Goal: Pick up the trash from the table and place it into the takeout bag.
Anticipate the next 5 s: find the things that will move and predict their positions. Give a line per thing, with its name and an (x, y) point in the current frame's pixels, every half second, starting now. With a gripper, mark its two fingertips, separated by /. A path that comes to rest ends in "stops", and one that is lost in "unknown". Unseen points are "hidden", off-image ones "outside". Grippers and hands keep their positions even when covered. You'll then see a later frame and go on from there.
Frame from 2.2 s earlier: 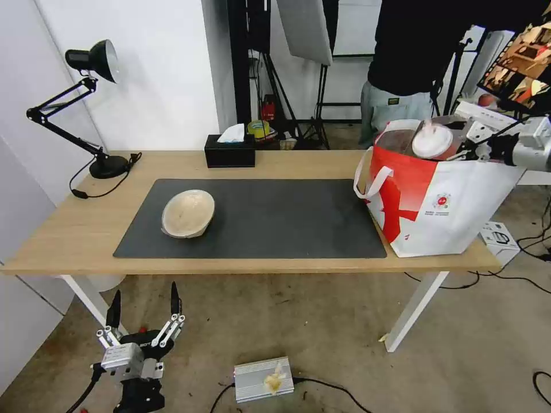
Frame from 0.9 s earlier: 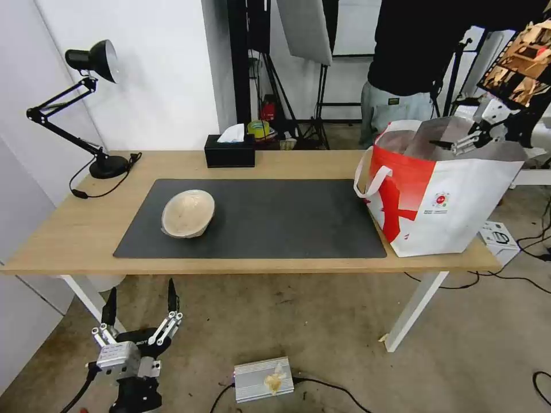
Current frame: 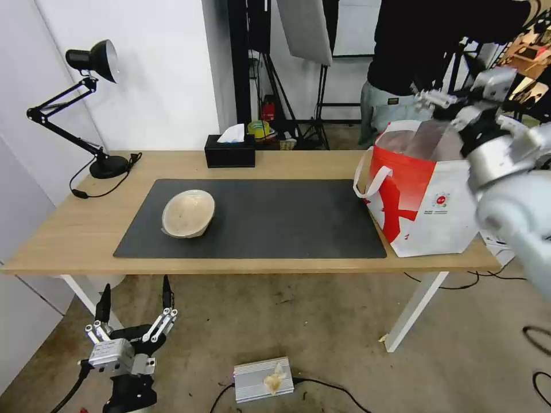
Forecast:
robot's left gripper: (107, 289)/(167, 279) (107, 290)/(167, 279) (106, 289)/(166, 278) (110, 291)/(168, 279) (112, 292)/(169, 281) (112, 292)/(169, 281) (77, 293)/(130, 267) (103, 291)/(137, 262) (128, 262)/(150, 231) (136, 248)/(156, 217) (141, 247)/(165, 220)
robot's right gripper: (465, 53)/(410, 69) (421, 148)/(372, 149) (396, 222)/(349, 223) (394, 274)/(346, 277) (389, 285)/(341, 289) stops

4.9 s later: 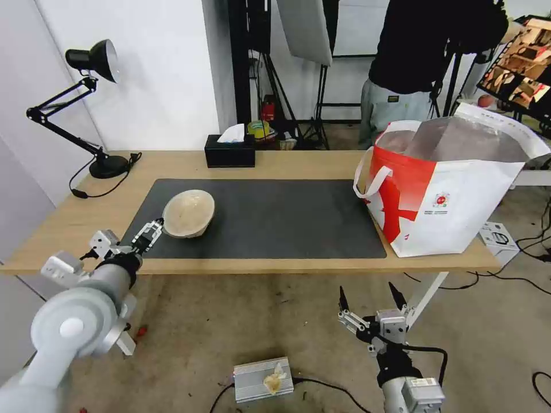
beige disposable bowl: (188, 214) (188, 214) (188, 214) (188, 214) (188, 214) (190, 211) (196, 204) (202, 197) (222, 177) (264, 137) (296, 113)
robot's left gripper: (140, 247)/(163, 218) (150, 245)/(175, 219) (150, 243)/(175, 218) (165, 239)/(188, 215) (178, 236)/(201, 213) (187, 236)/(208, 214) (185, 228)/(193, 219) (185, 223)/(185, 223) (202, 181)/(202, 181) (246, 148)/(246, 148) (283, 120)/(283, 120)

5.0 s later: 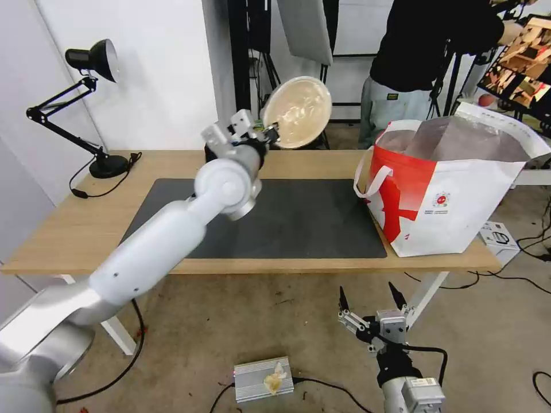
beige disposable bowl: (296, 113) (344, 110) (383, 109) (390, 109) (401, 83) (407, 106) (406, 131) hidden hidden hidden hidden
robot's left gripper: (283, 120)/(283, 120) (326, 107)/(327, 107) (365, 114)/(365, 114) (366, 111)/(366, 111) (378, 83)/(379, 83) (386, 106)/(386, 106) (381, 133)/(381, 133) (384, 125)/(394, 128) (372, 90)/(407, 98) (373, 99)/(414, 111) (365, 84)/(408, 98)

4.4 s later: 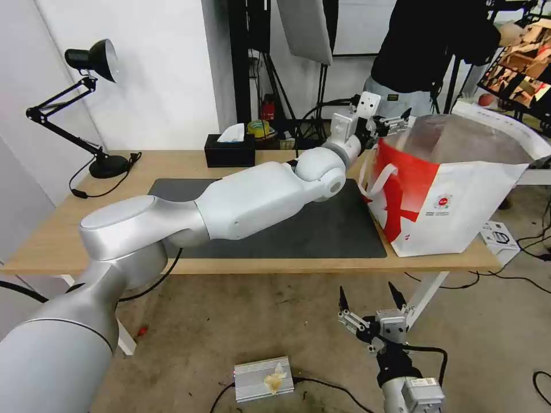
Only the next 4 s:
robot's left gripper: (373, 97)/(414, 109) (370, 93)/(411, 105) (331, 51)/(380, 68) (231, 104)/(277, 116) (161, 162)/(212, 171) (132, 229)/(190, 233) (121, 262)/(181, 260) (137, 283)/(195, 281) (135, 288)/(193, 284)

